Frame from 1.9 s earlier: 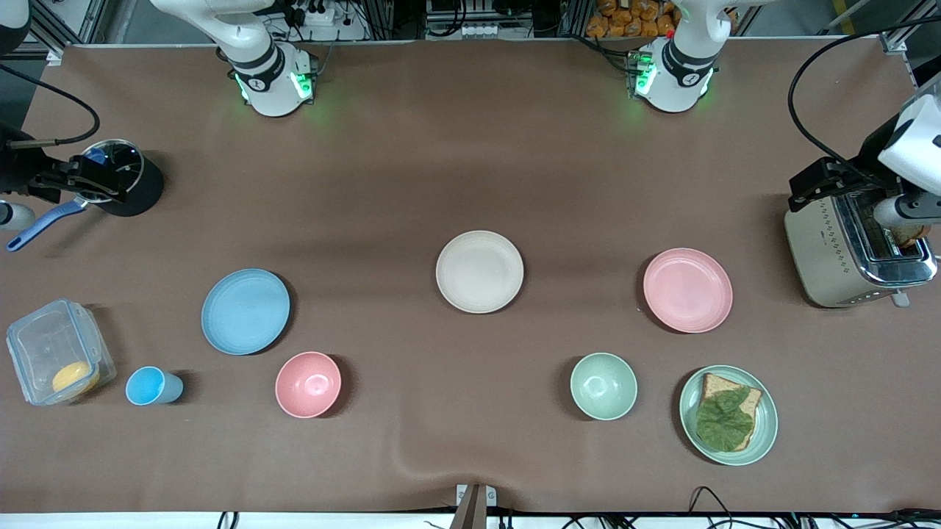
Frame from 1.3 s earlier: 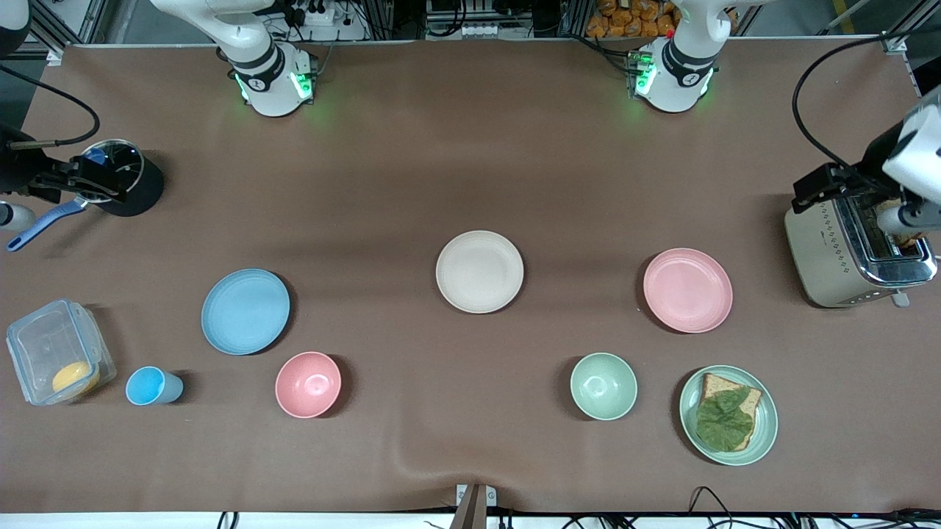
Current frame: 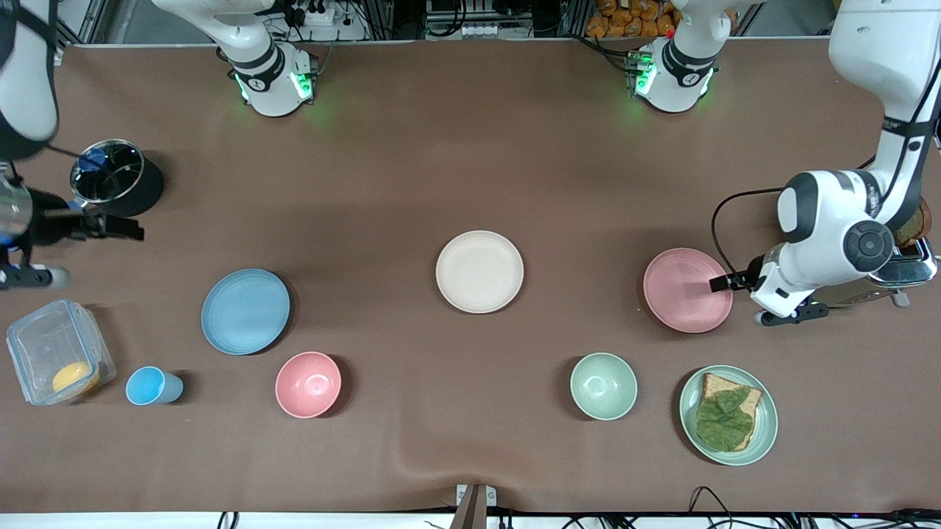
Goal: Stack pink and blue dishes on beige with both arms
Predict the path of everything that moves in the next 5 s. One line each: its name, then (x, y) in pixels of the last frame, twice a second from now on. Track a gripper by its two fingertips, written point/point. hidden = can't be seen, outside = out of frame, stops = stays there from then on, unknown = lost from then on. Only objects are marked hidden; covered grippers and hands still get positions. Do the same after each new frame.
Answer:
pink plate: (688, 289) (688, 289) (688, 289) (684, 294) (676, 303) (654, 306) (582, 286) (535, 266) (504, 255) (492, 262) (484, 267)
blue plate: (246, 312) (246, 312) (246, 312) (246, 312) (246, 312) (246, 312) (246, 312) (249, 308) (251, 304) (251, 299) (259, 290)
robot's left gripper: (714, 289)/(752, 282) (705, 295)/(741, 286) (710, 297)/(744, 287) (715, 297)/(735, 291) (730, 298)/(732, 298) (699, 290)/(700, 289) (619, 263)/(620, 262) (571, 238)/(572, 237) (537, 230)/(538, 229) (523, 235)/(524, 235) (512, 238)/(514, 238)
robot's right gripper: (89, 235)/(142, 235) (113, 259)/(161, 259) (138, 268)/(181, 269) (157, 271)/(196, 273) (171, 288)/(208, 290) (189, 298)/(223, 297) (197, 304)/(224, 302) (211, 305)/(213, 305) (209, 309)/(210, 309) (208, 302)/(209, 301) (212, 290)/(213, 290)

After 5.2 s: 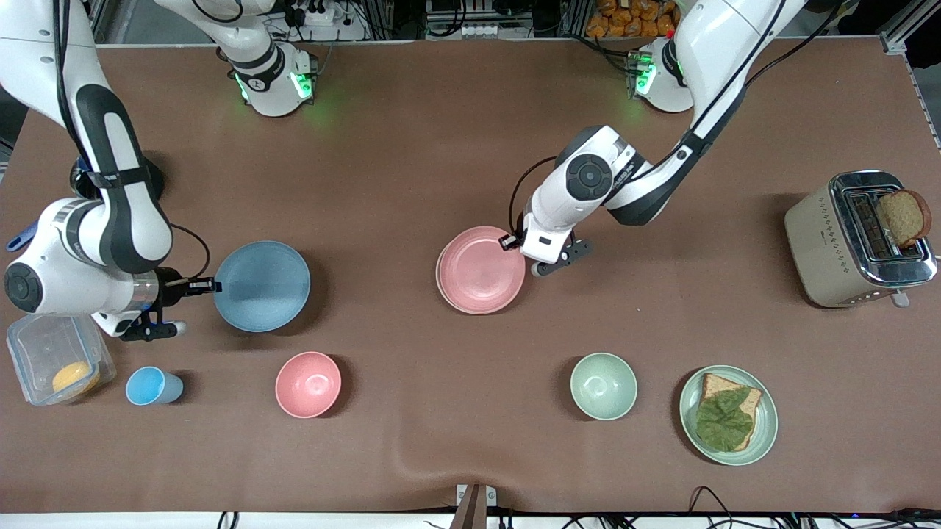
blue plate: (262, 287) (276, 280) (332, 281) (412, 282) (443, 274) (457, 268) (474, 265) stops
robot's left gripper: (512, 244)/(516, 242) (519, 268)/(543, 254) (647, 287)/(685, 263) (751, 276)/(799, 255) (798, 264)/(850, 242) (820, 256)/(873, 236) (856, 243)/(915, 227) (852, 235)/(910, 219) (847, 234)/(906, 219) (844, 234)/(903, 219) (799, 217)/(860, 211)
robot's right gripper: (217, 287)/(218, 287) (229, 279)/(230, 279) (287, 269)/(288, 269) (367, 267)/(368, 267) (397, 264)/(398, 264) (413, 259)/(414, 260) (432, 256)/(433, 257) (421, 264)/(446, 266) (340, 276)/(382, 276) (215, 280)/(260, 273) (132, 242)/(186, 230)

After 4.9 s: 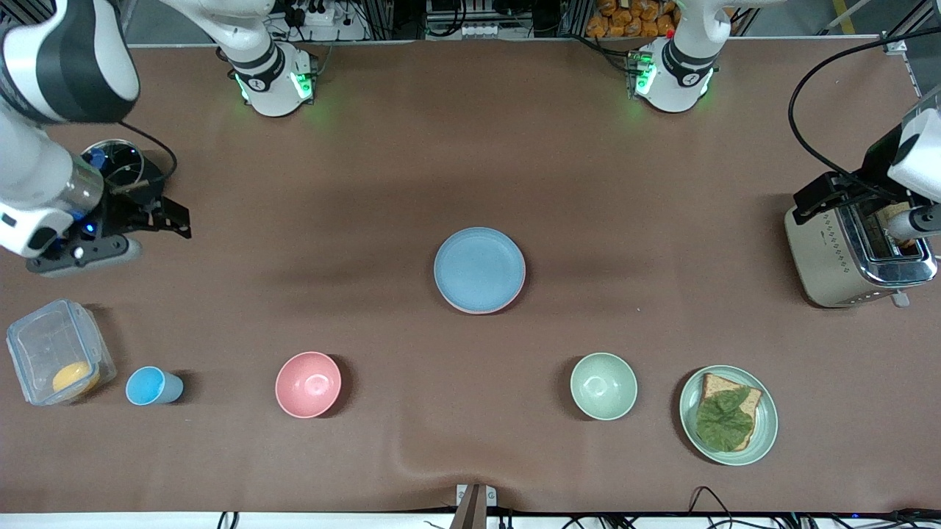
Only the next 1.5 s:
robot's right gripper: (135, 247)/(188, 235) (91, 200)/(151, 196) (59, 189)/(120, 186) (65, 202)/(126, 201)

